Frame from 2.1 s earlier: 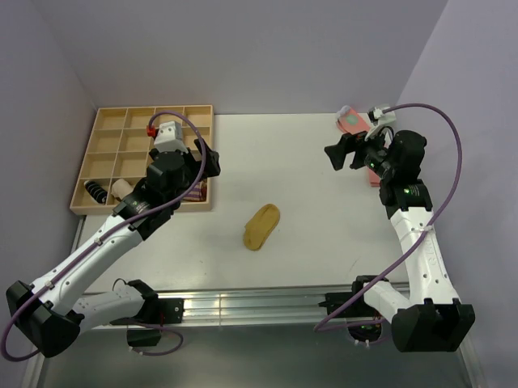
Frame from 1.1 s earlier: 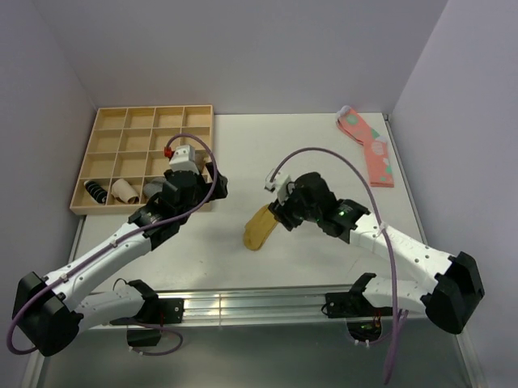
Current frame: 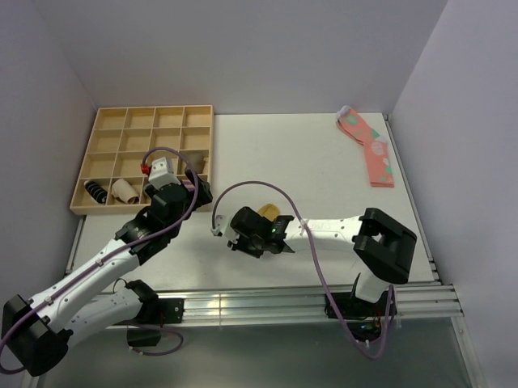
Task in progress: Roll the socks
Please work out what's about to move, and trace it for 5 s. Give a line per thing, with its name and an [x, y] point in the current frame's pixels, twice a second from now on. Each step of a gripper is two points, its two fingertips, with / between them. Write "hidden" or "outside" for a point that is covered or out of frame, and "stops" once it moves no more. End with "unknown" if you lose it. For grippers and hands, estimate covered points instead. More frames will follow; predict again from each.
mustard yellow sock: [260, 226] [261, 225] [263, 220] [264, 220] [264, 219] [266, 219] [268, 223] [273, 226] [277, 228] [281, 228] [283, 227]
robot's left gripper: [181, 192]/[206, 183] [179, 192]/[204, 182] [180, 191]/[206, 182] [181, 191]/[207, 182] [180, 191]/[206, 182] [181, 190]/[207, 181] [187, 194]/[211, 186] [215, 204]/[233, 204] [247, 224]/[255, 228] [266, 231]/[273, 237] [269, 238]/[273, 241]
robot's right gripper: [247, 250]/[248, 245] [247, 251]/[248, 246] [250, 242]/[252, 237] [248, 238]/[251, 232] [251, 241]/[255, 234] [251, 237]/[252, 236] [257, 237]/[257, 237] [266, 246]/[266, 246] [270, 245]/[270, 245] [274, 244]/[274, 244] [276, 243]/[276, 243]

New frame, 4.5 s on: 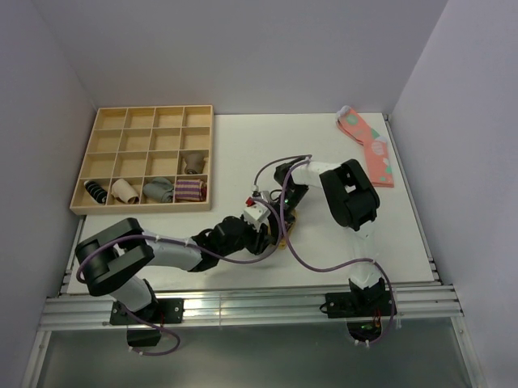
mustard yellow sock: [281, 228] [283, 227] [285, 227] [287, 227] [288, 226] [290, 225] [289, 222] [288, 220] stops
robot's left gripper: [267, 232]/[274, 238] [270, 238]/[273, 242] [271, 239]/[275, 243] [273, 240]/[277, 245] [276, 242]/[276, 242] [275, 238]/[275, 238] [274, 236]/[274, 236] [274, 236]/[274, 236] [277, 236]/[277, 236] [284, 235]/[284, 235] [285, 237]/[285, 237]
robot's right gripper: [274, 244]/[274, 244] [276, 243]/[276, 243] [277, 243]/[277, 243] [278, 242]/[278, 242] [279, 243]/[279, 243] [278, 234]/[281, 233] [295, 217]/[300, 216] [304, 211]/[308, 210] [299, 205]/[301, 204] [290, 200]/[292, 200] [294, 190]/[298, 189]

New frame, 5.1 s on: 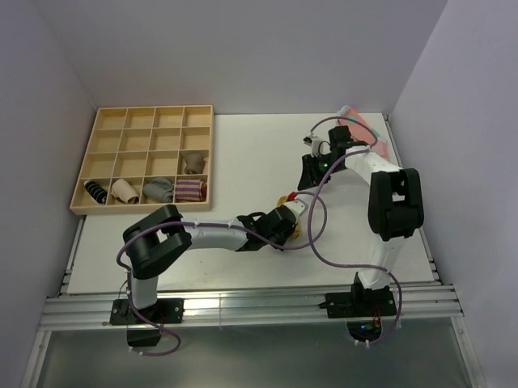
robot's right gripper: [298, 189]/[302, 188] [306, 206]/[309, 205] [307, 216]/[309, 214] [307, 220]/[309, 217] [309, 229]/[312, 221] [303, 233]/[304, 225] [295, 241]/[295, 232] [296, 234]/[296, 224] [299, 236]/[298, 225] stops

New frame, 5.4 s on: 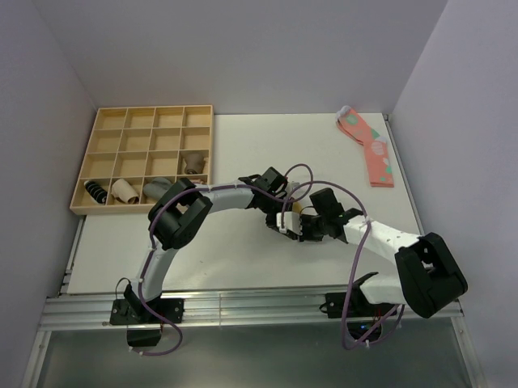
mustard yellow sock: [295, 218] [293, 217] [292, 214] [291, 213] [291, 213] [291, 213] [292, 213] [290, 213] [285, 213] [279, 213] [276, 216]
robot's left gripper: [293, 237]/[293, 237] [293, 237]/[293, 237] [288, 234]/[291, 234] [280, 217]/[285, 215] [279, 200]/[287, 198] [280, 197]/[288, 196] [286, 202]/[288, 202] [280, 202]/[280, 202] [271, 202]/[271, 202] [265, 204]/[265, 204] [264, 204]/[264, 204]
robot's right gripper: [300, 236]/[299, 230] [299, 230]/[299, 230] [299, 226]/[299, 226] [299, 226]/[299, 226] [299, 226]/[299, 226] [299, 226]/[299, 226] [300, 226]/[300, 226] [300, 222]/[300, 222] [299, 225]/[299, 225] [293, 230]/[293, 230] [288, 231]/[288, 231]

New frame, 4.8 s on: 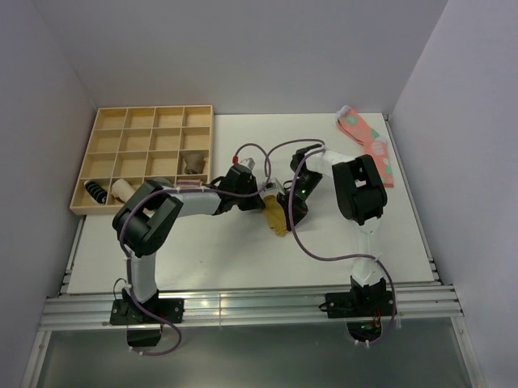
robot's left gripper: [263, 204]/[263, 204] [261, 204]/[265, 204] [255, 210]/[263, 212] [280, 214]/[287, 218] [284, 225]/[290, 230] [283, 226]/[288, 232] [282, 228]/[286, 232] [286, 229]/[286, 229] [286, 228]/[286, 228] [283, 227]/[283, 227] [281, 229]/[281, 229]
robot's right gripper: [289, 230]/[289, 230] [289, 232]/[289, 232] [289, 233]/[289, 233] [289, 236]/[289, 236] [289, 236]/[289, 236] [289, 235]/[289, 235] [290, 235]/[290, 235] [291, 234]/[292, 233] [295, 218]/[297, 216] [298, 220]/[299, 216] [298, 234]/[299, 228]

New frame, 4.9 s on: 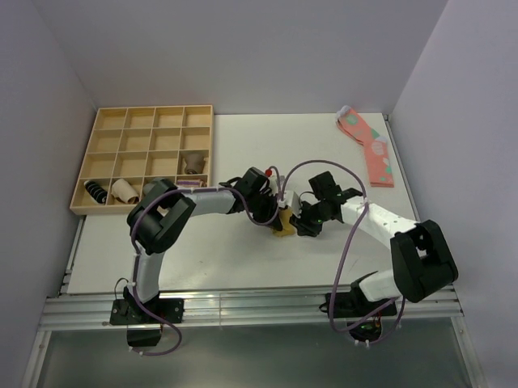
robot's left gripper: [281, 229]/[281, 229] [281, 229]/[281, 229] [281, 229]/[281, 229] [281, 229]/[281, 229] [281, 230]/[281, 230] [279, 234]/[279, 234] [283, 235]/[283, 235] [280, 230]/[281, 230] [268, 231]/[275, 230] [262, 231]/[271, 233] [278, 226]/[289, 231]
robot's right gripper: [298, 234]/[299, 228] [287, 238]/[288, 232] [283, 235]/[284, 230] [286, 236]/[286, 228] [285, 231]/[285, 230] [286, 236]/[286, 235] [289, 234]/[289, 234] [288, 230]/[288, 230] [289, 234]/[289, 234] stops

